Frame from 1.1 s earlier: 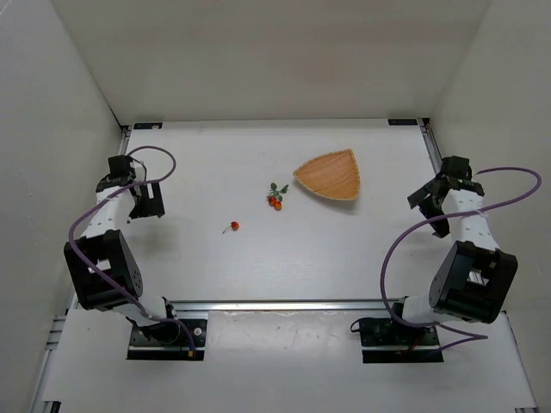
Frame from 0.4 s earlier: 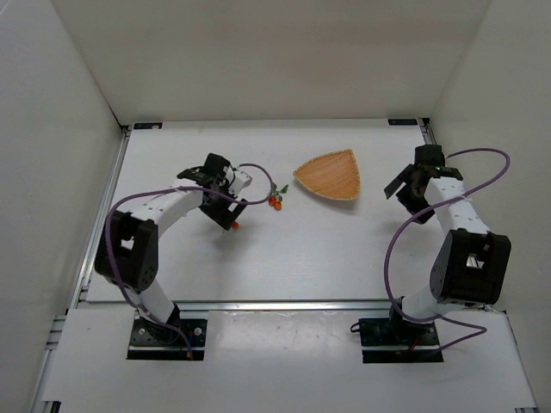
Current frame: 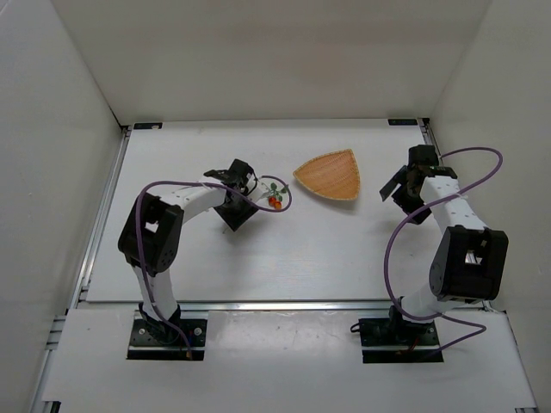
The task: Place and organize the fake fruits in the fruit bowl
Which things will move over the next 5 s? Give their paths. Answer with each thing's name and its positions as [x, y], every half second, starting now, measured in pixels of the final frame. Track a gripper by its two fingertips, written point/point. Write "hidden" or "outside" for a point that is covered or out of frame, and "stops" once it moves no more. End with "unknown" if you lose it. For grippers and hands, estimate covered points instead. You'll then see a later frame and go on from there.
single red cherry with stem: [233, 226] hidden hidden hidden hidden [325, 175] hidden hidden hidden [325, 175] [325, 175]
red berry sprig with green leaves: [276, 197] [276, 197] [276, 197] [276, 197] [276, 197] [276, 197] [276, 197] [276, 197] [280, 187] [306, 164] [345, 178]
robot's left gripper: [225, 218]/[235, 230] [227, 225]/[231, 230] [232, 220]/[232, 220] [305, 146]/[305, 146] [318, 153]/[330, 172] [268, 131]/[290, 147] [165, 149]/[193, 154] [163, 160]/[191, 164] [163, 160]/[191, 163] [157, 162]/[185, 165] [157, 165]/[185, 168]
robot's right gripper: [387, 201]/[409, 220] [388, 198]/[410, 217] [389, 198]/[412, 217] [386, 194]/[409, 213] [383, 189]/[405, 209] [329, 178]/[357, 183] [268, 194]/[292, 193] [269, 206]/[282, 206] [272, 206]/[278, 206] [311, 154]/[318, 156] [343, 176]/[349, 179]

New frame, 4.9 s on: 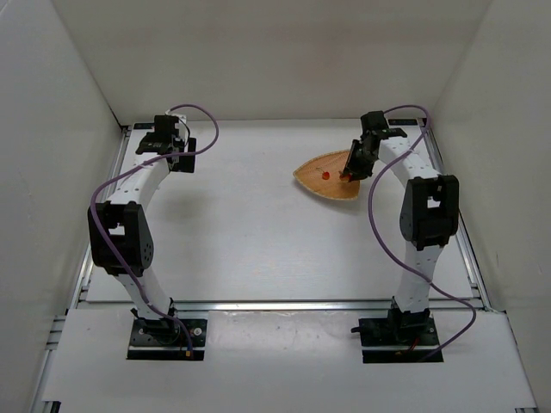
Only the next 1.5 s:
red berry sprig with green leaves: [349, 176] [335, 181] stops
robot's left gripper: [157, 165]/[185, 168] [157, 165]/[185, 168] [129, 171]/[158, 170] [123, 184]/[153, 181]
robot's right gripper: [343, 176]/[349, 179] [335, 174]/[354, 181] [389, 161]/[411, 178] [400, 181]/[421, 200]

